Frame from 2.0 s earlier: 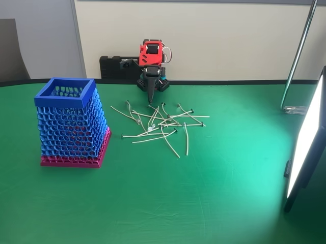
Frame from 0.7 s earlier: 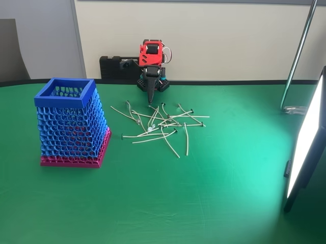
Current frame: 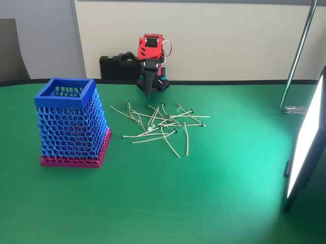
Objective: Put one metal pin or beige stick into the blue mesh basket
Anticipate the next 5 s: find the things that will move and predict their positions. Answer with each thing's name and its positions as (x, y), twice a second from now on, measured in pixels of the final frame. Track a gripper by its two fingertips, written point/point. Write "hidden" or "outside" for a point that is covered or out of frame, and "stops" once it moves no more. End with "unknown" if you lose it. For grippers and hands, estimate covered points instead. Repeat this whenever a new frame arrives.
gripper: (148, 98)/(148, 97) (159, 76)/(159, 75) (169, 83)/(169, 83) (170, 88)/(170, 88) (171, 91)/(172, 91) (173, 97)/(173, 97) (171, 96)/(172, 96) (173, 95)/(173, 95) (173, 94)/(173, 94) (176, 91)/(177, 91) (183, 92)/(183, 92)

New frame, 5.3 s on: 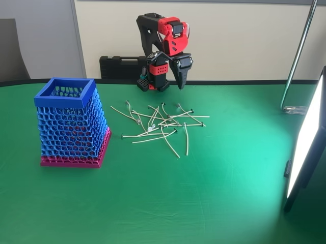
beige stick with metal tab: (192, 116) (192, 116) (192, 116) (192, 116) (192, 116) (192, 116) (192, 112) (193, 105) (191, 88) (188, 69) (163, 59)
beige stick with metal tab: (175, 116) (175, 116) (175, 116) (175, 116) (175, 116) (175, 116) (174, 112) (173, 111) (166, 102) (157, 92) (146, 87)
gripper: (182, 90)/(182, 90) (177, 93)/(178, 93) (177, 97)/(177, 97) (176, 100)/(180, 103) (177, 102)/(180, 104) (177, 104)/(180, 106) (177, 104)/(177, 105) (178, 102)/(178, 103) (178, 92)/(178, 92) (169, 81)/(170, 80) (160, 75)/(160, 75)

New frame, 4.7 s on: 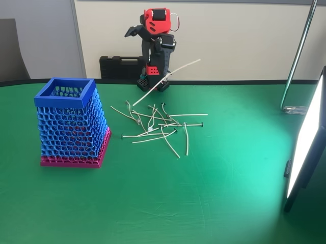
beige stick with metal tab: (184, 67) (149, 54) (112, 43) (97, 30) (81, 18) (66, 19) (51, 20) (49, 71) (55, 126) (76, 152) (81, 164)
beige stick with metal tab: (151, 89) (143, 85) (132, 78) (114, 69) (97, 59) (80, 62) (63, 64) hidden hidden hidden hidden
gripper: (164, 79)/(165, 79) (153, 71)/(153, 71) (134, 62)/(133, 61) (111, 41)/(110, 40) (103, 38)/(102, 38) (85, 28)/(84, 27) (66, 43)/(65, 42) (59, 53)/(57, 51) (66, 53)/(35, 16) (64, 56)/(43, 31) (91, 69)/(90, 68)

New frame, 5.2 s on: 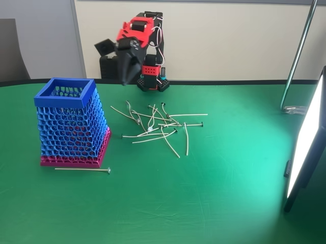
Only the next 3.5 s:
gripper: (121, 83)/(120, 82) (167, 97)/(167, 96) (169, 91)/(169, 91) (164, 87)/(164, 87) (164, 94)/(164, 94) (160, 103)/(160, 103) stops

